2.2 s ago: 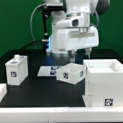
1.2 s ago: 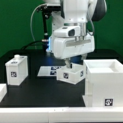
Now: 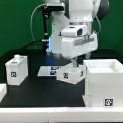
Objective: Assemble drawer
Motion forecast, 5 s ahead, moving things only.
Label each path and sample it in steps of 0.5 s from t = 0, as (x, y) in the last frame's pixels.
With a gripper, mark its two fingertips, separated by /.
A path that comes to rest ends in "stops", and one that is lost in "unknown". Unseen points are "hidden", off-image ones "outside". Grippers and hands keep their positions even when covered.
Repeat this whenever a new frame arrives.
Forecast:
white drawer with knob: (73, 73) (72, 73) (71, 74) (68, 74) (62, 76) (56, 78) (56, 78) (57, 81) (64, 89) (67, 92) (68, 93)
gripper: (77, 67)/(86, 63) (70, 71)/(79, 67) (66, 73)/(76, 69) (71, 71)/(72, 71) (63, 72)/(64, 72) (58, 72)/(58, 71) (55, 73)/(55, 73) (54, 75)/(54, 75) (57, 84)/(57, 83) (60, 86)/(60, 85) (61, 87)/(61, 86)

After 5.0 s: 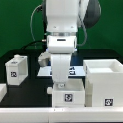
white drawer with knob: (68, 93) (72, 94) (75, 95) (75, 95) (75, 96) (75, 96) (76, 97) (75, 96) (75, 97) (75, 96) (75, 94)
gripper: (61, 87)/(61, 86) (63, 88)/(63, 88) (65, 89)/(65, 88) (66, 90)/(66, 89) (68, 89)/(68, 89) (67, 90)/(67, 90) (67, 90)/(67, 90) (68, 90)/(68, 90) (66, 90)/(66, 90) (65, 90)/(65, 90) (65, 88)/(65, 87)

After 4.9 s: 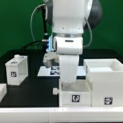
white drawer with knob: (74, 93) (75, 94) (75, 95) (76, 97) (78, 98) (81, 98) (82, 98) (82, 99) (82, 99) (82, 99) (85, 99)
gripper: (65, 88)/(65, 87) (69, 89)/(69, 88) (68, 88)/(68, 88) (67, 90)/(67, 89) (68, 91)/(68, 90) (69, 91)/(69, 90) (72, 91)/(72, 90) (71, 90)/(70, 85) (53, 85)/(53, 76) (46, 96)/(49, 85) (65, 95)/(68, 85)

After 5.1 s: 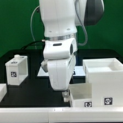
white drawer with knob: (86, 99) (86, 99) (87, 99) (100, 99) (100, 99) (102, 99) stops
gripper: (66, 95)/(69, 86) (58, 92)/(62, 82) (58, 99)/(63, 88) (72, 98)/(76, 88) (73, 98)/(78, 88) (70, 96)/(76, 86) (59, 87)/(67, 79) (59, 88)/(67, 79) (48, 74)/(58, 68) (48, 74)/(59, 68) (44, 68)/(57, 64)

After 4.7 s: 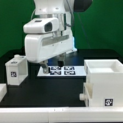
gripper: (47, 72)/(59, 67) (44, 69)/(57, 64) (29, 70)/(41, 65) (26, 70)/(38, 65) (24, 72)/(36, 69) (31, 71)/(42, 67) (35, 70)/(45, 65) (31, 77)/(40, 71) (34, 78)/(43, 71) (18, 75)/(27, 69) (14, 77)/(24, 70)

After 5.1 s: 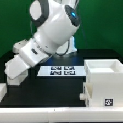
white drawer with knob: (17, 70) (17, 70) (20, 68) (42, 55) (41, 59) (39, 61) (33, 68) (33, 74) (33, 81) (32, 82) (32, 82)
gripper: (11, 77)/(20, 70) (13, 76)/(17, 72) (18, 72)/(19, 72) (38, 60)/(38, 59) (36, 63)/(36, 63) (31, 67)/(32, 66) (23, 74)/(24, 73) (23, 82)/(24, 82) (16, 86)/(27, 79) (12, 71)/(30, 65) (19, 69)/(36, 65)

